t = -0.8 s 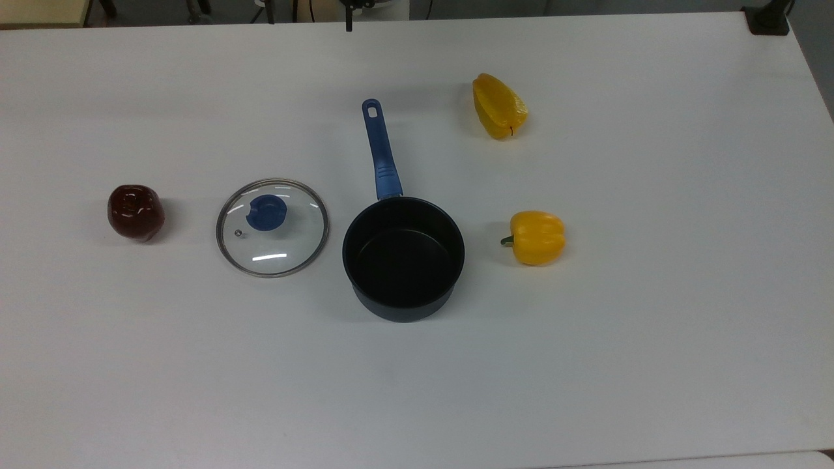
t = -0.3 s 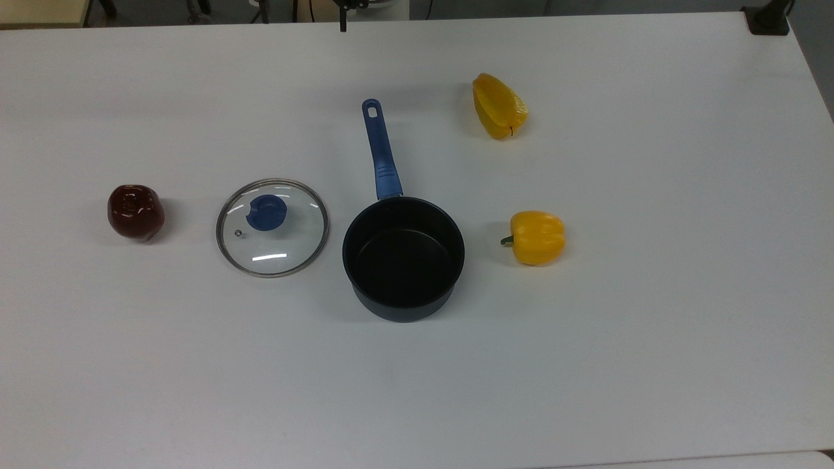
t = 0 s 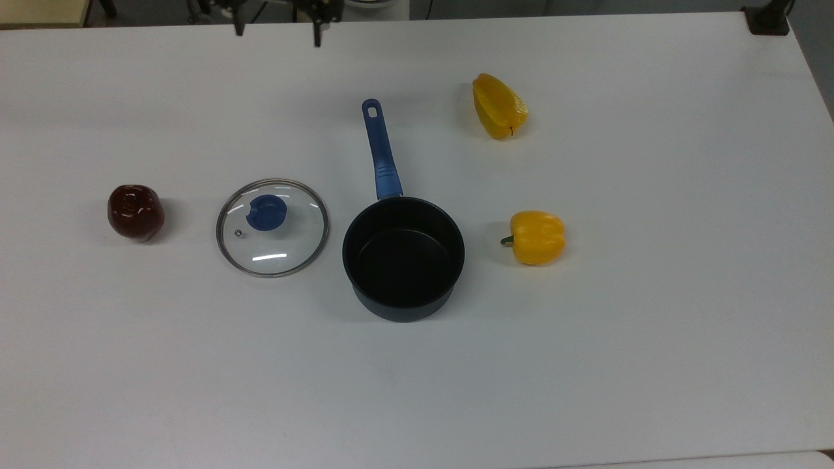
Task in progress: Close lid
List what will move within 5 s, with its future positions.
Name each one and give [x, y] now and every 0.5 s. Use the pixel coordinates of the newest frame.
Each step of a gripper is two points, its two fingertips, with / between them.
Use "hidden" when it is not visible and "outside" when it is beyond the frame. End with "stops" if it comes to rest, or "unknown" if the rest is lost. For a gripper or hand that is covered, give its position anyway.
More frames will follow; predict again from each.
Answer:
glass lid with blue knob: [272, 228] [272, 228] [272, 228] [272, 228] [272, 228] [272, 228] [265, 230] [260, 221] [319, 211] [372, 225] [386, 242]
gripper: [244, 31]/[315, 41] [219, 113]/[285, 125] [230, 183]/[291, 192] [240, 209]/[295, 217] [246, 212]/[289, 219] [245, 209]/[288, 217] [247, 208]/[282, 216] [225, 203]/[264, 212] [292, 189]/[336, 194] [351, 205]/[393, 205] [366, 222]/[407, 220]

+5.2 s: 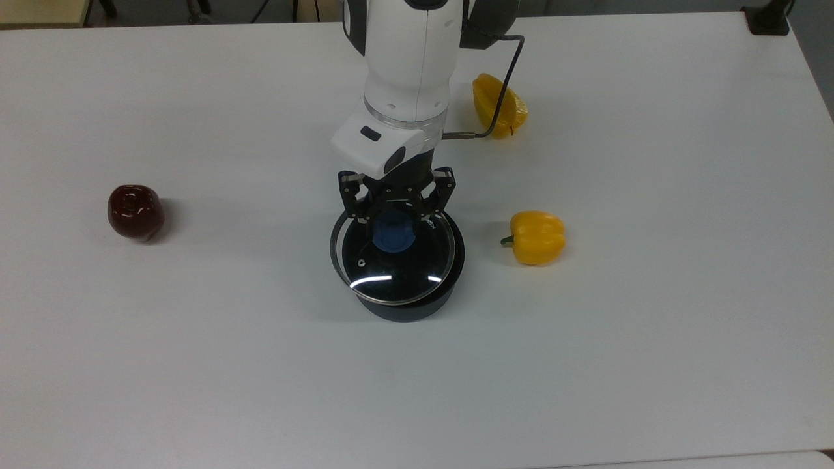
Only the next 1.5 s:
gripper: [371, 231]/[412, 229] [377, 235]/[418, 232] [387, 233]/[428, 230] [366, 221]/[430, 217]

